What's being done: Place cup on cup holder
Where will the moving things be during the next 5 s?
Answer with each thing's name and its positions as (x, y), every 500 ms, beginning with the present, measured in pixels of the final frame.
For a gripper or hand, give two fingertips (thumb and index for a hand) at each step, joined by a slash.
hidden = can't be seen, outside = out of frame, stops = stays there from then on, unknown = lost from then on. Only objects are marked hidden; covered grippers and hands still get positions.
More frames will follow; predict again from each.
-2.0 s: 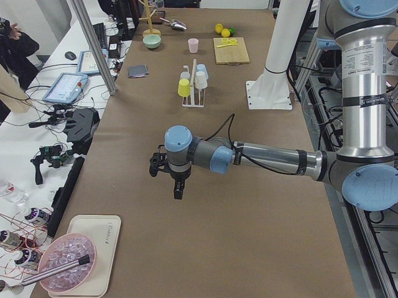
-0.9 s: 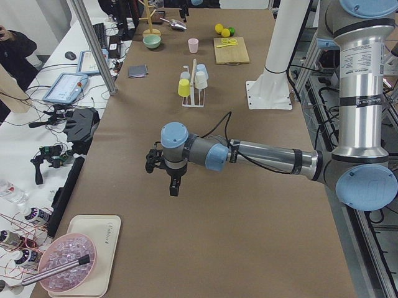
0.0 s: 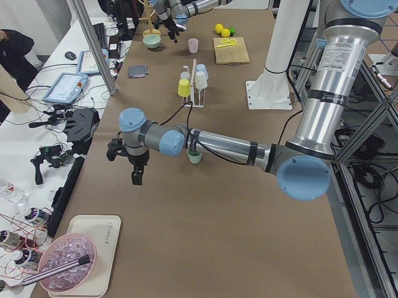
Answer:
green cup: (195, 153) (195, 153) (195, 153) (195, 153) (195, 153) (195, 153) (194, 152) (192, 149) (191, 145) (178, 139) (150, 129)
pink cup: (193, 45) (193, 45) (193, 45) (193, 45) (193, 45) (193, 45) (192, 45) (188, 44) (184, 43) (179, 41) (174, 37)
hand on the left: outside outside (62, 40)/(60, 45) (67, 44)/(67, 49) (74, 50)/(78, 55) stops
robot's left gripper: (140, 184)/(145, 166) (135, 171)/(136, 155) (153, 168)/(154, 153) (166, 160)/(166, 147) (179, 157)/(179, 146) (187, 159)/(187, 147) (194, 163)/(195, 151) (200, 164)/(201, 153) (202, 160)/(201, 152) (178, 150)/(176, 140) (147, 141)/(145, 130)
robot's right gripper: (177, 41)/(178, 35) (182, 48)/(184, 41) (185, 46)/(186, 40) (187, 47)/(187, 41) (189, 48)/(189, 41) (192, 49)/(192, 43) (194, 49)/(194, 43) (192, 47)/(192, 42) (185, 42)/(184, 39) (179, 44)/(178, 44) (174, 35)/(172, 39)

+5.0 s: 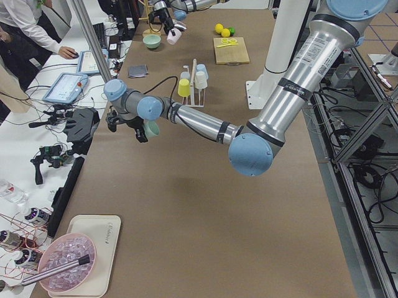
green cup: (150, 129) (150, 105) (150, 80) (153, 59) (177, 57) (186, 64) (196, 70) (200, 77) (201, 85) (202, 89) (202, 89)
pink cup: (174, 37) (175, 31) (176, 26) (177, 22) (179, 28) (179, 34) (179, 41) (181, 47) (183, 53) (185, 57) (186, 60)
hand on the right: (48, 6)/(52, 8) (48, 6)/(52, 8) (48, 6)/(52, 8) (48, 6)/(52, 8) (48, 6)/(52, 8) (48, 6)/(52, 8) (48, 6)/(52, 9) (48, 6)/(52, 9) (49, 6)/(53, 8) (55, 8)/(59, 11) (69, 14)/(73, 18)
robot's left gripper: (147, 141)/(145, 130) (125, 121)/(124, 109) (126, 82)/(127, 69) (147, 65)/(151, 53) (170, 63)/(173, 52) (186, 69)/(189, 59) (192, 75)/(195, 66) (192, 78)/(195, 68) (192, 79)/(195, 70) (191, 82)/(195, 69) (182, 79)/(185, 65)
robot's right gripper: (174, 35)/(172, 39) (176, 22)/(171, 30) (178, 17)/(170, 23) (181, 19)/(172, 22) (184, 26)/(174, 26) (186, 31)/(176, 32) (185, 39)/(175, 39) (184, 45)/(174, 45) (188, 51)/(178, 52) (190, 55)/(180, 57) (192, 57)/(182, 59)

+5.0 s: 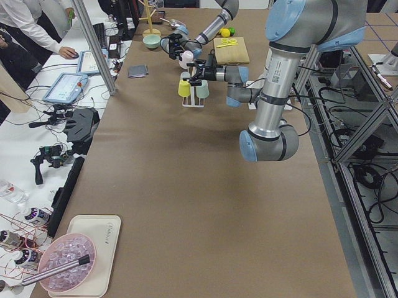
pink cup: (186, 60) hidden hidden hidden (185, 70) stops
hand on the right: (69, 14)/(73, 18) (74, 20)/(77, 25) (75, 21)/(79, 27) (74, 20)/(78, 26) (73, 19)/(77, 24) (71, 18)/(76, 22) (69, 16)/(74, 21) (68, 16)/(74, 21) (67, 17)/(74, 22) (66, 16)/(73, 22) (64, 14)/(71, 20)
robot's left gripper: (182, 79)/(185, 65) (148, 70)/(153, 58) (131, 92)/(135, 82) (134, 118)/(137, 107) (145, 142)/(149, 129) (154, 174)/(160, 158) (174, 223)/(180, 202) (183, 227)/(186, 206) (180, 216)/(184, 195) (177, 213)/(182, 192) (177, 213)/(182, 192)
robot's right gripper: (192, 57)/(182, 59) (193, 56)/(180, 58) (184, 49)/(170, 52) (173, 35)/(164, 46) (172, 22)/(174, 36) (185, 30)/(191, 39) (204, 32)/(207, 36) (204, 23)/(204, 23) (203, 15)/(203, 12) (200, 10)/(202, 5) (200, 7)/(203, 2)

